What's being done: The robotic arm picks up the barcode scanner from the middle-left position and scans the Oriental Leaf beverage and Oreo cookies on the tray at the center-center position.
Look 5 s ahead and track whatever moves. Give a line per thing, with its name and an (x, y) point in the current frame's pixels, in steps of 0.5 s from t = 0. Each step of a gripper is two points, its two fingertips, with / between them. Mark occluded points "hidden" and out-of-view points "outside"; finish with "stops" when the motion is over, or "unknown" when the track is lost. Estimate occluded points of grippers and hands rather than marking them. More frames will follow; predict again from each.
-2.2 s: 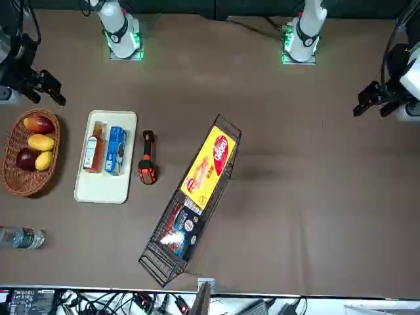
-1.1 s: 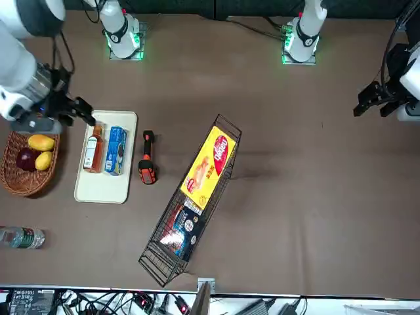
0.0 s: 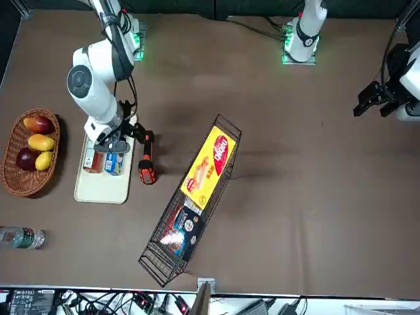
orange and black barcode scanner: (148, 159) (148, 159) (148, 159) (148, 159) (148, 159) (147, 160) (147, 161) (137, 159) (123, 156) (110, 153) (101, 149)
left gripper: (145, 142)/(128, 142) (150, 144)/(133, 144) (154, 147)/(138, 147) (155, 150)/(140, 150) (156, 153)/(141, 152) (155, 154)/(142, 153) (152, 155)/(143, 154) (142, 152)/(134, 152) (128, 149)/(120, 148) (114, 145)/(106, 144) (106, 142)/(97, 141)

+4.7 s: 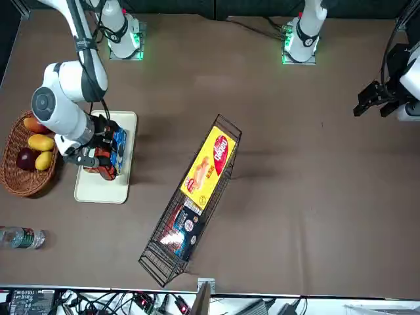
orange and black barcode scanner: (105, 152) (98, 147) (100, 146) (104, 145) (92, 142) (80, 140) (75, 142) (75, 143) (76, 142) (91, 144) (110, 148)
left gripper: (110, 144)/(101, 143) (104, 141)/(95, 140) (106, 140)/(96, 139) (110, 138)/(100, 138) (97, 135)/(87, 135) (86, 134)/(75, 134) (81, 137)/(70, 136) (81, 138)/(70, 138) (82, 137)/(71, 137) (96, 138)/(86, 137) (115, 141)/(105, 141)

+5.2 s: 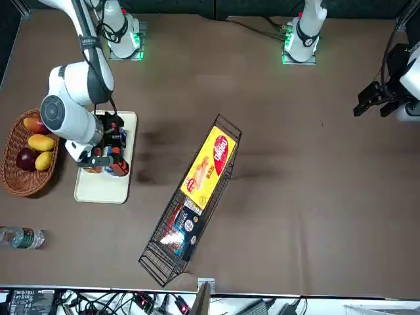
orange and black barcode scanner: (116, 148) (124, 151) (132, 153) (138, 153) (143, 154) (147, 155) (150, 155) (154, 155) (159, 155) (157, 154) (155, 154)
left gripper: (121, 142)/(112, 142) (129, 145)/(120, 144) (137, 146)/(128, 146) (142, 147)/(133, 146) (148, 148)/(139, 148) (152, 149)/(143, 148) (155, 149)/(146, 148) (159, 149)/(150, 148) (164, 149)/(156, 148) (162, 148)/(154, 147) (160, 148)/(152, 146)

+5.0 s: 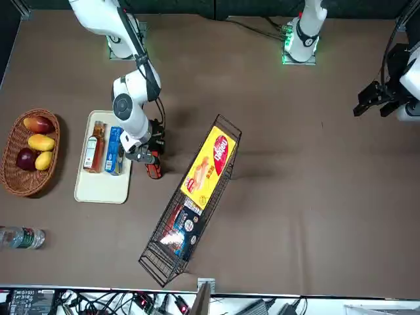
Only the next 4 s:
left gripper: (160, 148)/(152, 146) (161, 147)/(151, 146) (163, 147)/(148, 145) (158, 146)/(142, 145) (144, 148)/(125, 147) (116, 137)/(93, 137) (84, 124)/(59, 124) (63, 112)/(35, 112) (58, 108)/(31, 108)

